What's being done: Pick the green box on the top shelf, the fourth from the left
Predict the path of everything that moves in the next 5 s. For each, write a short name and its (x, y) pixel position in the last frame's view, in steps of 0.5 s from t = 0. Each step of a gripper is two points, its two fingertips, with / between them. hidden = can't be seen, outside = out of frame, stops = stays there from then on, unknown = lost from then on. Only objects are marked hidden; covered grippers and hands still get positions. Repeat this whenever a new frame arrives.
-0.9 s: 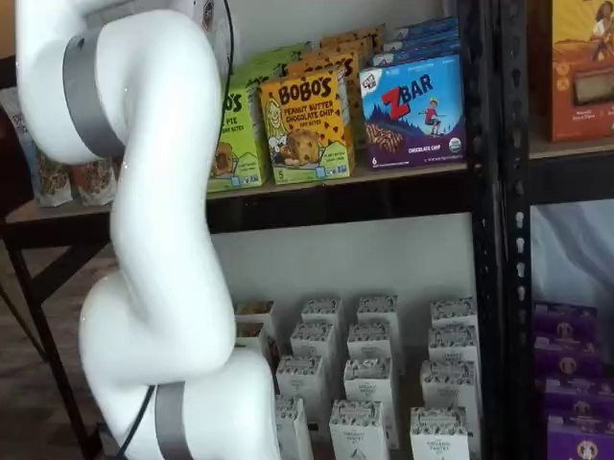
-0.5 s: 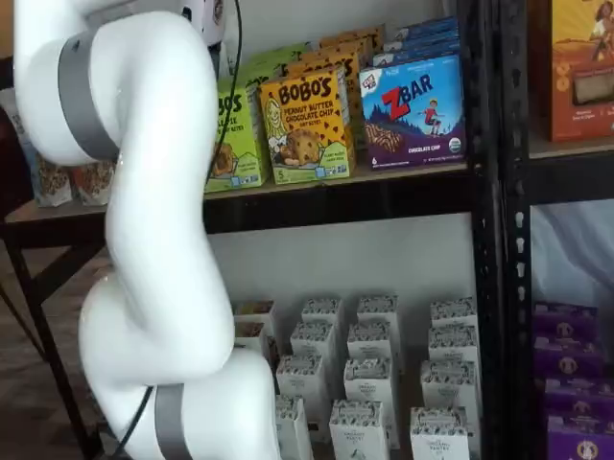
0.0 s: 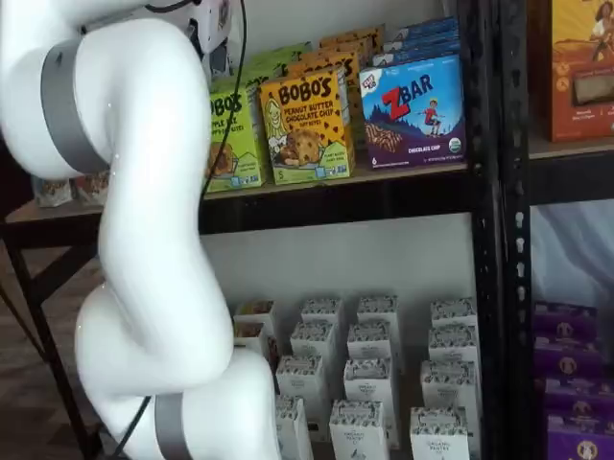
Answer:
robot gripper: (204, 105)/(212, 96) (205, 111)/(213, 101) (211, 117)/(218, 107) (218, 124)/(225, 114) (224, 132)/(230, 123) stops

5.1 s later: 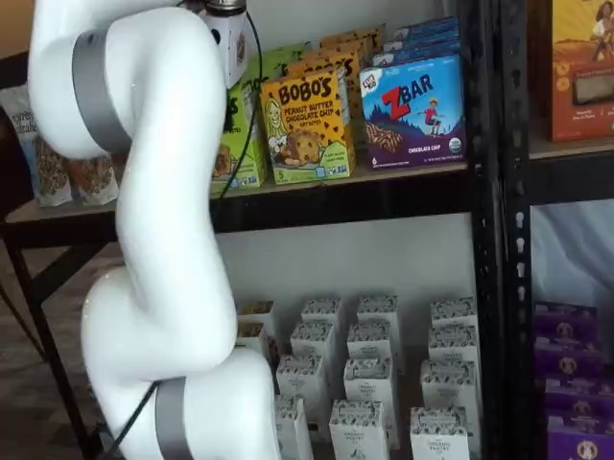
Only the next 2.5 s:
green Bobo's apple pie box: (222, 140) (219, 136) (217, 133) (211, 123) (212, 119) (216, 131)
robot gripper: (226, 132)/(229, 126) (223, 127)/(226, 120) (219, 122)/(222, 115) (210, 111)/(214, 104) (211, 106)/(214, 99) (216, 118)/(220, 111)

